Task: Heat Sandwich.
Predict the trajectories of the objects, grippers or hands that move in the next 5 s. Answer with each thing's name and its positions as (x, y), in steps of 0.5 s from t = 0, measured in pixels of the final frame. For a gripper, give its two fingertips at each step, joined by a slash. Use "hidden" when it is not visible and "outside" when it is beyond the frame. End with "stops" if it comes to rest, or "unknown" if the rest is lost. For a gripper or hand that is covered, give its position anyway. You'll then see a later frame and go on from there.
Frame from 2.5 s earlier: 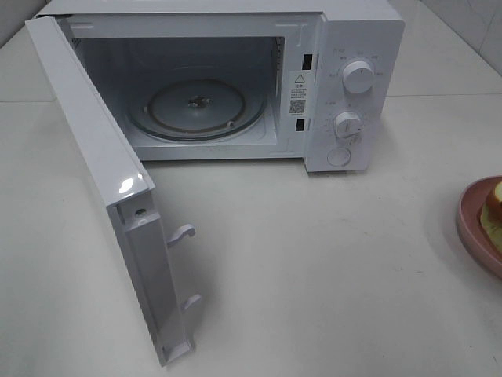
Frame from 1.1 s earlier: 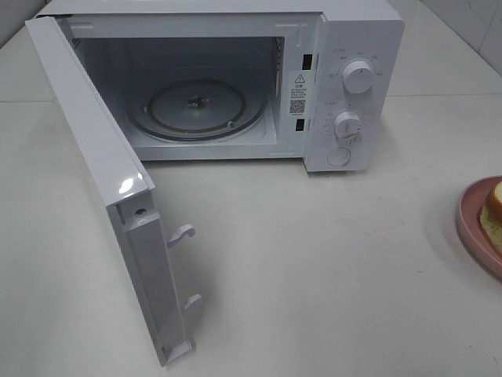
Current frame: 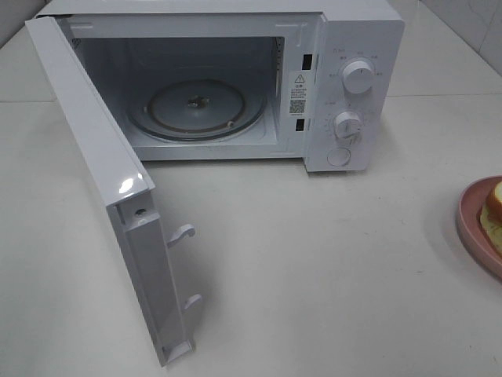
white microwave door: (104, 177) (104, 177) (104, 177) (104, 177) (104, 177) (104, 177) (104, 177) (105, 177) (132, 156) (186, 112) (186, 109)
black robot gripper: outside outside outside outside outside outside outside (39, 164)/(25, 131) (103, 165)/(88, 128) (162, 162)/(150, 123) (213, 152)/(199, 111)

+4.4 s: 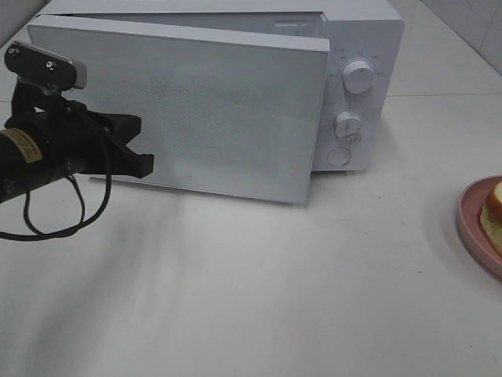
white microwave door: (186, 113) (186, 110) (186, 108) (186, 104) (185, 101) stops
black robot gripper: (152, 164)/(140, 125) (203, 155)/(190, 114) (253, 140)/(236, 101) (282, 134)/(264, 97) (312, 129)/(293, 93) (324, 115)/(302, 83) (325, 115)/(302, 83) (321, 106)/(297, 77) (324, 125)/(300, 95) (311, 172)/(298, 140) (261, 196)/(263, 160)

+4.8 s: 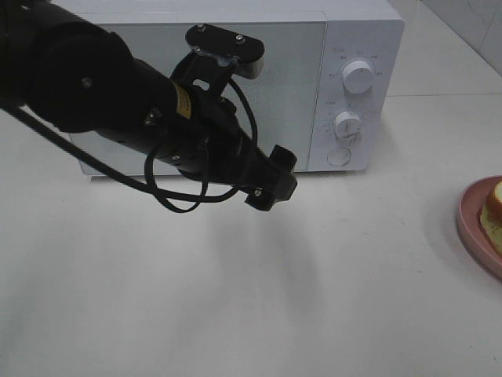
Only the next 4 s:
black robot gripper: (290, 190)/(292, 159) (217, 205)/(220, 162) (125, 233)/(126, 179) outside outside outside outside outside outside

